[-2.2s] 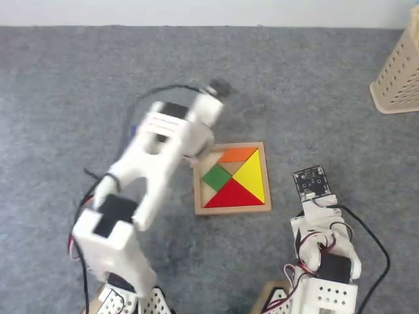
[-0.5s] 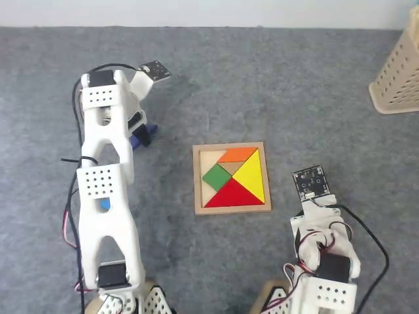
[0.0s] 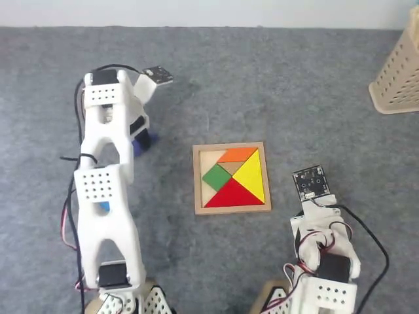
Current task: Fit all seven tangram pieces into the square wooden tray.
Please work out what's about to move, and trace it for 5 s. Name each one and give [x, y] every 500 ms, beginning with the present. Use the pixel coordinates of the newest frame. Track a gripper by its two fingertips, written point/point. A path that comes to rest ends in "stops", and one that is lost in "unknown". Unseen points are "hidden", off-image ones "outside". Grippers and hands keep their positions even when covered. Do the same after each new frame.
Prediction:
purple triangle piece: [141, 141] [159, 163] [160, 166] [158, 164] [157, 162] [157, 161] [155, 160] [162, 159] [180, 156] [199, 153] [209, 154]
left gripper: [134, 134]/[147, 148] [152, 151]/[165, 162] [158, 161]/[175, 172] [160, 161]/[177, 172] [162, 155]/[177, 164] [160, 152]/[174, 160] [154, 154]/[167, 163] [157, 154]/[170, 163] [176, 151]/[189, 161] [194, 149]/[207, 159] [205, 149]/[218, 159]

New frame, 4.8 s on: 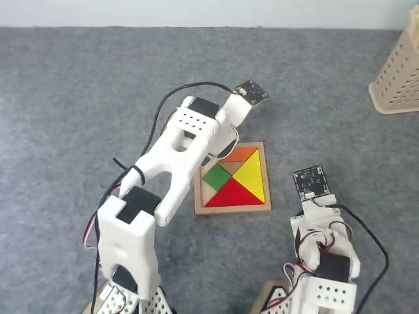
blue triangle piece: hidden hidden hidden hidden hidden hidden hidden hidden [113, 207] [115, 206] [127, 192]
left gripper: [205, 147]/[219, 158] [204, 152]/[217, 162] [204, 152]/[217, 162] [198, 146]/[209, 154] [199, 145]/[209, 152] [202, 149]/[211, 156] [202, 149]/[214, 156] [194, 147]/[205, 152] [105, 188]/[117, 186] [102, 202]/[115, 206] [120, 190]/[134, 194]

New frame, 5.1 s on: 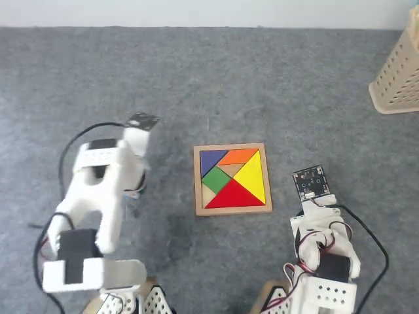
left gripper: [124, 186]/[139, 190] [130, 174]/[147, 177] [122, 185]/[140, 187] [119, 193]/[136, 195] [124, 189]/[141, 191] [122, 190]/[143, 186] [119, 192]/[144, 179] [124, 191]/[148, 181] [123, 191]/[144, 183] [120, 191]/[147, 178] [118, 189]/[144, 172]

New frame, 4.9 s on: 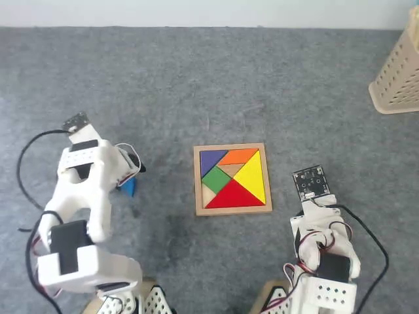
blue triangle piece: [128, 186] [128, 186] [130, 186] [133, 186] [171, 180] [193, 183] [202, 185] [204, 187] [206, 190] stops
left gripper: [118, 188]/[145, 170] [120, 190]/[139, 177] [123, 188]/[144, 180] [126, 187]/[148, 184] [167, 177]/[187, 180] [189, 180]/[209, 181] [200, 182]/[220, 182] [202, 184]/[223, 184] [204, 186]/[226, 186] [200, 185]/[220, 190] [197, 185]/[213, 193]

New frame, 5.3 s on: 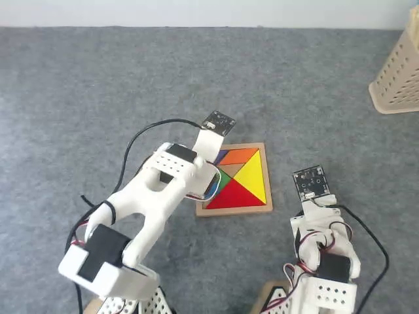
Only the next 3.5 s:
left gripper: [195, 184]/[209, 196] [200, 188]/[214, 199] [204, 184]/[218, 194] [203, 183]/[218, 193] [192, 179]/[205, 186] [145, 160]/[151, 158] [123, 176]/[130, 175] [123, 191]/[130, 191]

